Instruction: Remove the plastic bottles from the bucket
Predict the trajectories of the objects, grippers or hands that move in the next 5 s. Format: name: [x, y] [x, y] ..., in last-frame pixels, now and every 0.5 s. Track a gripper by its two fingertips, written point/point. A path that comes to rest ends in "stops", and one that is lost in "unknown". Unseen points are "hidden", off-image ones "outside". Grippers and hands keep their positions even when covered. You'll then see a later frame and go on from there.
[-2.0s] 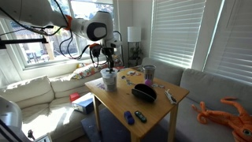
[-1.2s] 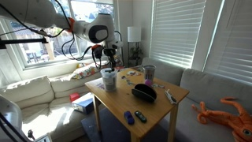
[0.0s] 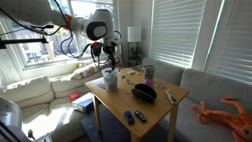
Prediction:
clear plastic bottle with tan contents: [111, 80] [111, 80] [111, 80] [111, 80] [111, 80] [111, 80] [111, 80] [111, 80] [111, 80] [112, 76] [113, 67]
gripper: [114, 69]/[112, 65] [111, 70]/[110, 68] [111, 70]/[110, 68] [111, 72]/[110, 69] [111, 72]/[110, 70] [111, 73]/[110, 70] [111, 72]/[110, 71] [112, 75]/[110, 70] [111, 75]/[110, 72] [111, 73]/[110, 72] [111, 62]/[110, 61]

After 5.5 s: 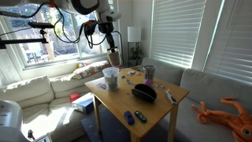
clear plastic bottle with tan contents: [114, 58] [116, 68] [118, 78] [115, 87] [113, 91] stops
gripper: [114, 52]/[113, 51] [120, 58]/[120, 56] [120, 73]/[119, 71] [117, 82]/[116, 80] [115, 86]/[114, 83] [116, 86]/[114, 81] [119, 76]/[113, 68] [115, 66]/[109, 59] [114, 70]/[109, 63] [114, 71]/[109, 64] [113, 72]/[108, 65]

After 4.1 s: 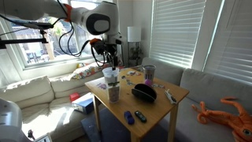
clear plastic bottle with dark grey contents: [111, 79] [111, 79] [111, 79] [111, 79] [111, 79] [111, 79] [111, 79] [112, 73] [113, 60] [113, 60] [114, 69]
gripper: [114, 70]/[109, 63] [114, 71]/[109, 64] [113, 72]/[108, 65] [113, 73]/[108, 67] [112, 74]/[109, 69] [112, 75]/[110, 71] [112, 76]/[111, 74] [112, 69]/[111, 67] [112, 55]/[110, 53] [114, 51]/[112, 50] [114, 62]/[112, 60]

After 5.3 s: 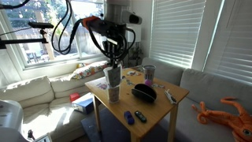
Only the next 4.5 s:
clear plastic bottle with dark grey contents: [115, 76] [115, 85] [116, 94] [116, 96] [117, 98] stops
gripper: [116, 68]/[113, 66] [115, 80]/[112, 78] [118, 88]/[116, 85] [120, 93]/[117, 90] [119, 95]/[117, 93] [122, 96]/[115, 89] [125, 93]/[115, 83] [123, 74]/[114, 66] [119, 62]/[114, 56] [119, 62]/[115, 56]

